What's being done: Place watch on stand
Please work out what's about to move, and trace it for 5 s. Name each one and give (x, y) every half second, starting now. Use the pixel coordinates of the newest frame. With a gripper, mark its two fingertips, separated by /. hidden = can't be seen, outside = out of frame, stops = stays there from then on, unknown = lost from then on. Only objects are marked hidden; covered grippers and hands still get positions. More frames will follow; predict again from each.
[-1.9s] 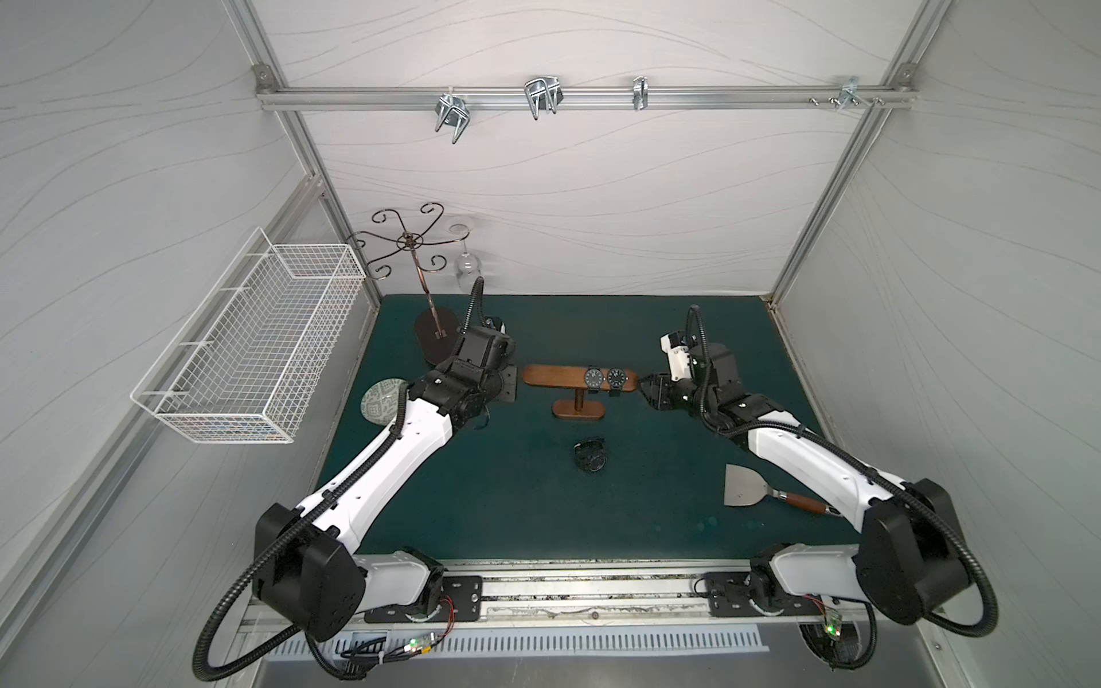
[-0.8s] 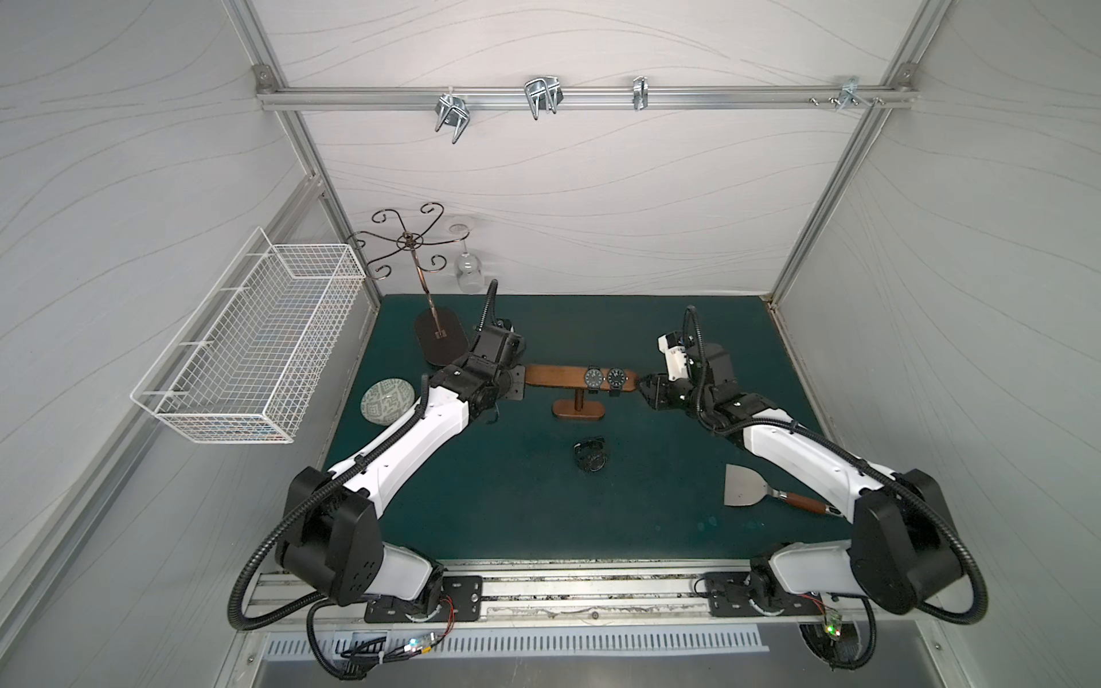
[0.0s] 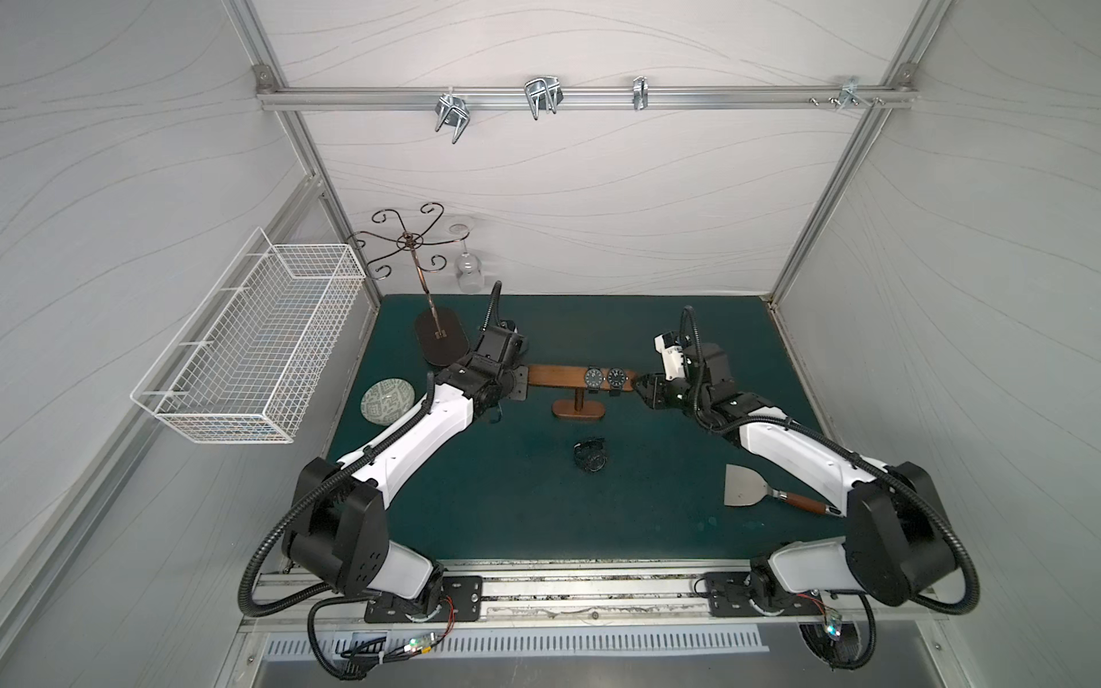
left gripper: (521, 373)/(513, 366) (523, 372)/(514, 365) (530, 372)/(522, 365) (539, 372)/(531, 365) (549, 372)/(540, 365) (558, 372)/(550, 365) (567, 372)/(558, 365) (574, 373)/(565, 366) (578, 374)/(570, 367) stops

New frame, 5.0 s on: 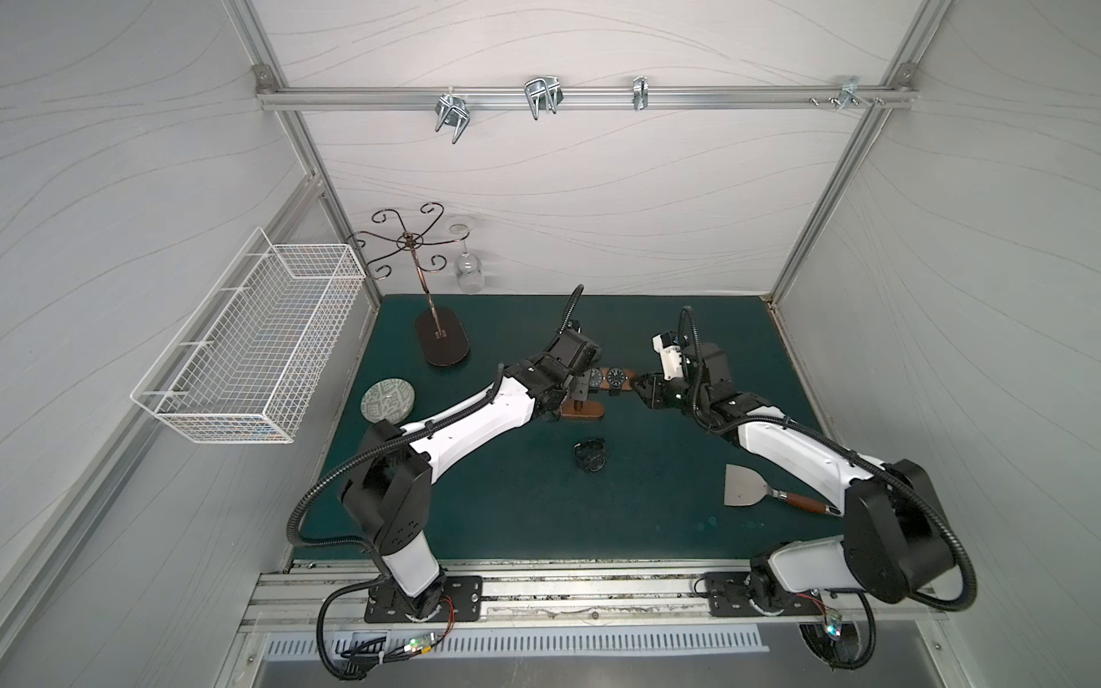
left gripper: (585, 375)/(576, 368) (585, 375)/(576, 368) (588, 375)/(574, 368) (594, 375)/(567, 367) (600, 375)/(561, 366) (602, 375)/(561, 366) (602, 375)/(561, 366) (601, 374)/(559, 366) (597, 374)/(555, 365) (597, 399)/(557, 389) (606, 458)/(573, 447)
right gripper: (630, 385)/(631, 377) (630, 385)/(631, 377) (630, 385)/(631, 377) (630, 385)/(631, 377) (630, 385)/(631, 377) (630, 385)/(631, 377) (630, 385)/(631, 377) (629, 387)/(631, 376) (627, 389)/(629, 374) (633, 418)/(640, 403) (655, 487)/(671, 478)

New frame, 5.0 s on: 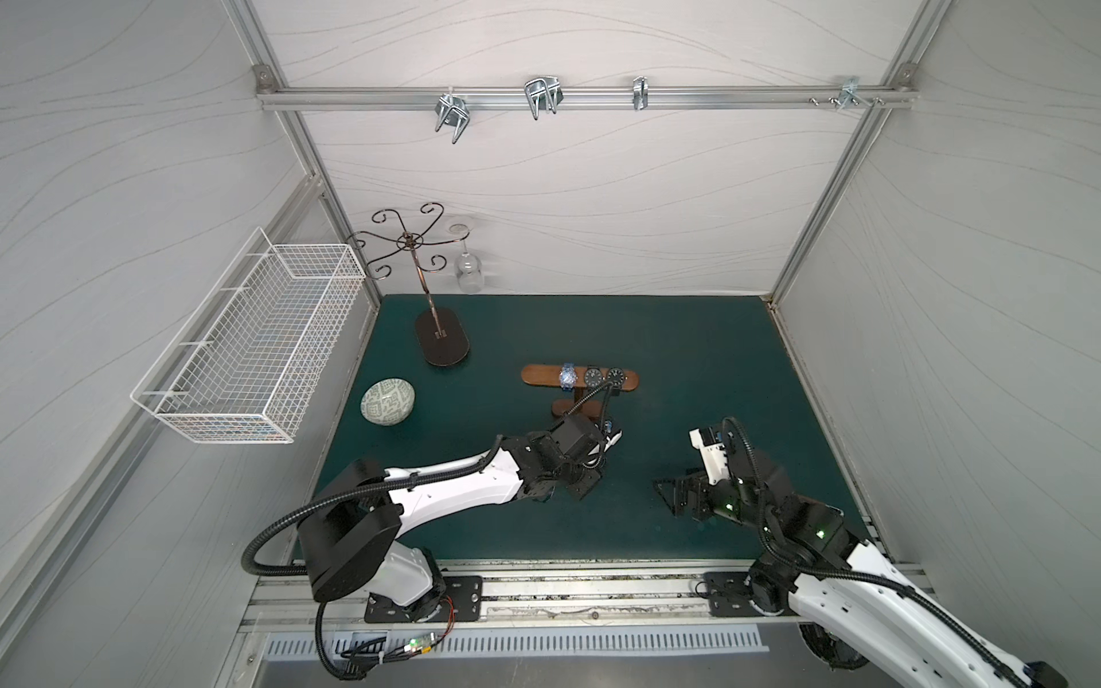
black watch: hidden hidden hidden hidden hidden hidden hidden (600, 441) (607, 428) stops
left gripper: (606, 458)/(573, 447) (604, 457)/(572, 445) (602, 456)/(571, 444) (602, 456)/(574, 446) (601, 458)/(578, 450) (595, 458)/(585, 452) (598, 456)/(588, 451) (603, 444)/(595, 437) (606, 432)/(602, 426) stops
right gripper: (655, 487)/(671, 478) (655, 487)/(671, 478) (655, 487)/(671, 478) (655, 486)/(671, 478) (654, 485)/(671, 476) (654, 485)/(671, 476) (651, 482)/(668, 474) (653, 472)/(671, 465) (641, 451)/(650, 441) (630, 435)/(632, 419) (623, 429)/(625, 409)

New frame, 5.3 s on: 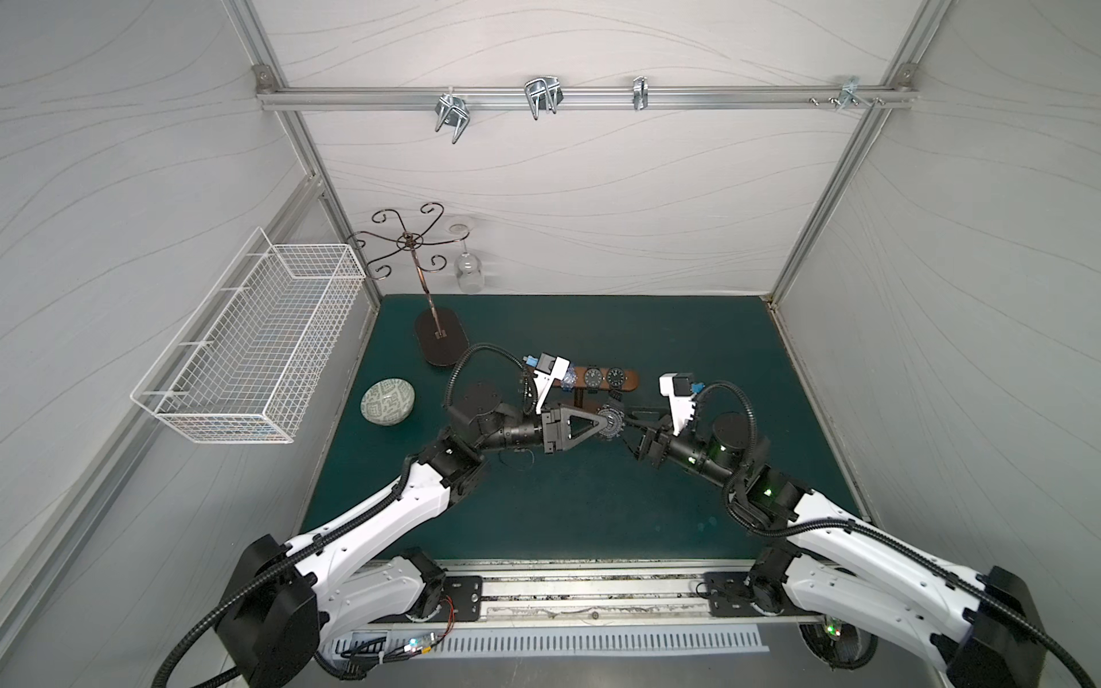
black watch: (611, 420) (611, 421) (610, 420) (609, 420) (613, 422) (619, 426) (616, 438) stops
left gripper: (609, 423)/(607, 420) (609, 424)/(607, 420) (606, 425)/(604, 417) (599, 430)/(596, 414) (584, 439)/(582, 420) (567, 448)/(567, 429) (580, 475)/(584, 456) (607, 480)/(614, 461) (619, 458)/(604, 442) stops
right gripper: (619, 430)/(623, 408) (615, 428)/(618, 409) (615, 422)/(616, 413) (617, 420)/(617, 413) (622, 422)/(623, 414) (628, 425)/(631, 416) (623, 433)/(628, 424) stops

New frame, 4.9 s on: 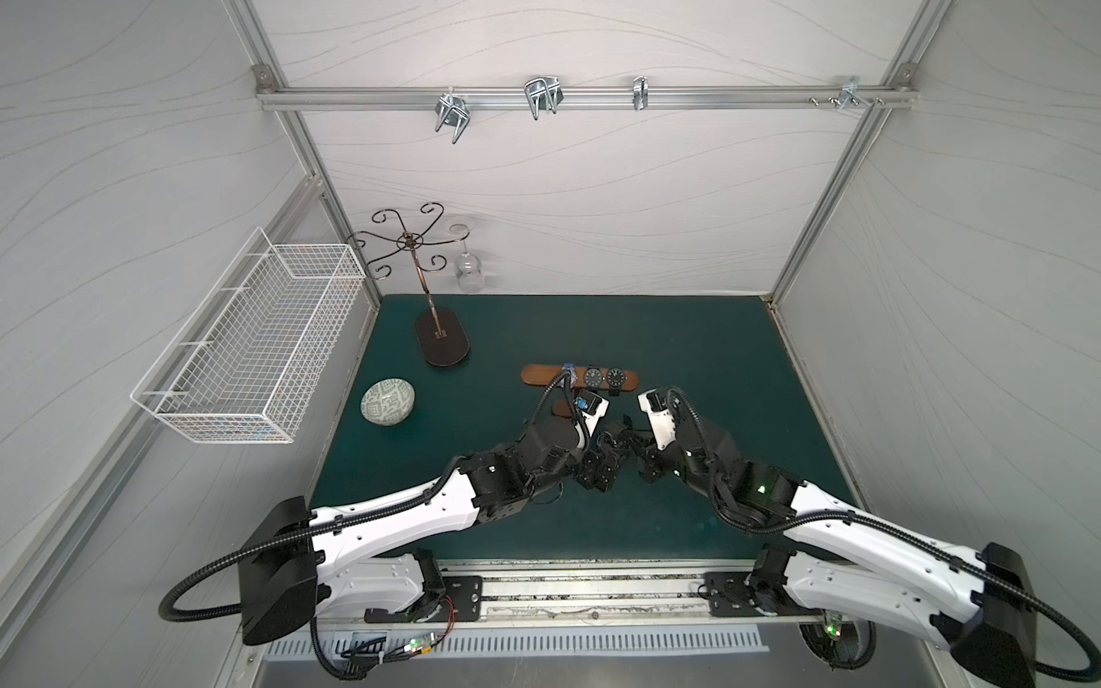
black watch: (611, 444) (611, 444) (611, 443) (611, 441) (607, 436) (598, 423) (565, 392) (524, 376) hidden hidden hidden
left gripper: (624, 456)/(607, 440) (621, 452)/(607, 440) (617, 447)/(608, 440) (615, 445)/(608, 440) (611, 439)/(604, 434) (601, 427)/(594, 421) (570, 397)/(561, 390) (528, 382)/(519, 375) (512, 380)/(503, 373) stops
right gripper: (618, 439)/(623, 430) (618, 439)/(623, 430) (618, 439)/(623, 430) (617, 439)/(624, 428) (618, 439)/(632, 424) (623, 435)/(648, 422) (641, 387)/(651, 376) (642, 379)/(647, 367) (640, 387)/(644, 375) stops

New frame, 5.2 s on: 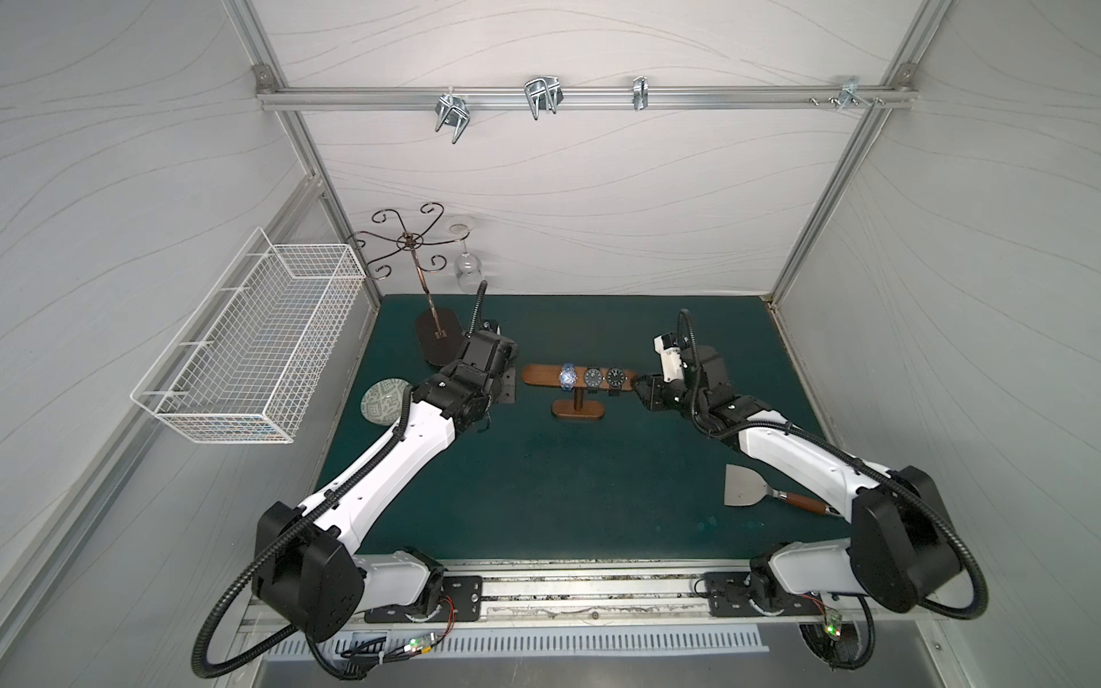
left gripper: (509, 375)/(501, 368) (511, 375)/(502, 368) (516, 373)/(508, 366) (520, 372)/(512, 365) stops

